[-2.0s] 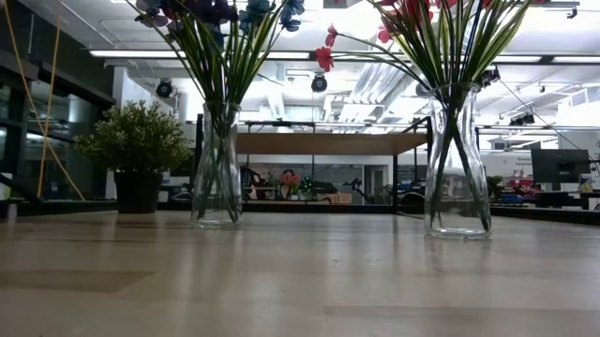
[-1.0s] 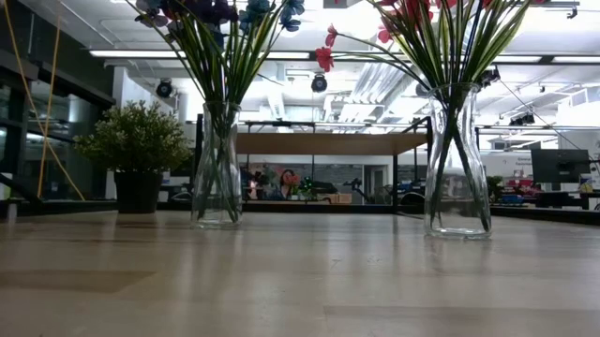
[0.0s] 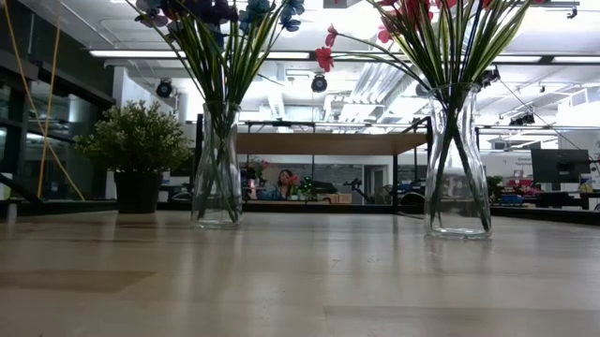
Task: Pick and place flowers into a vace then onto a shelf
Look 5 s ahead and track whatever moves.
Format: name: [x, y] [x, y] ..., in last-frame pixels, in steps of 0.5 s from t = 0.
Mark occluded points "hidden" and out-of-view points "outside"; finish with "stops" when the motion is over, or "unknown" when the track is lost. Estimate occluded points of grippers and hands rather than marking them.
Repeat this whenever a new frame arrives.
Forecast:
flower bunch with thick green stem: hidden hidden hidden [564, 13] [539, 28] [521, 35] [514, 38] [512, 38] [510, 36] [506, 29] [489, 25]

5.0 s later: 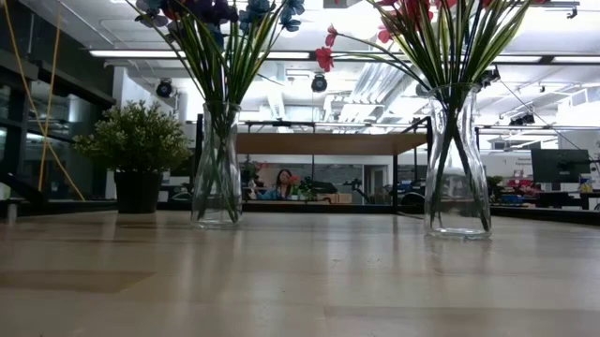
clear glass vase: [457, 163] [457, 163] [457, 163] [457, 163] [458, 163] [459, 163] [470, 162] [479, 162] stops
red flower bunch with long grass leaves: [445, 64] [445, 64] [445, 64] [446, 63] [447, 63] [447, 63] [454, 62] [460, 61] stops
flower bunch with thick green stem: [489, 25] [473, 28] [458, 37] [457, 41] [459, 44] [461, 46] [474, 45] [485, 46] stops

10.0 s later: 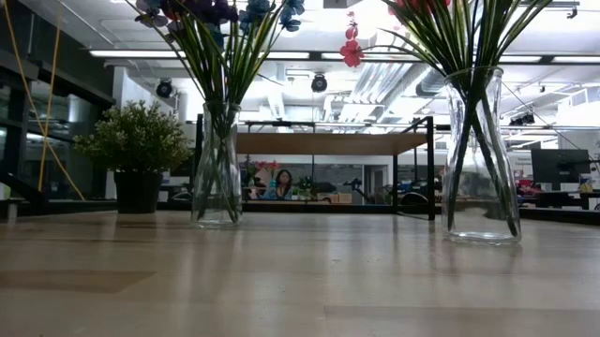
flower bunch with thick green stem: [480, 47] [480, 49] [480, 55] [480, 60] stops

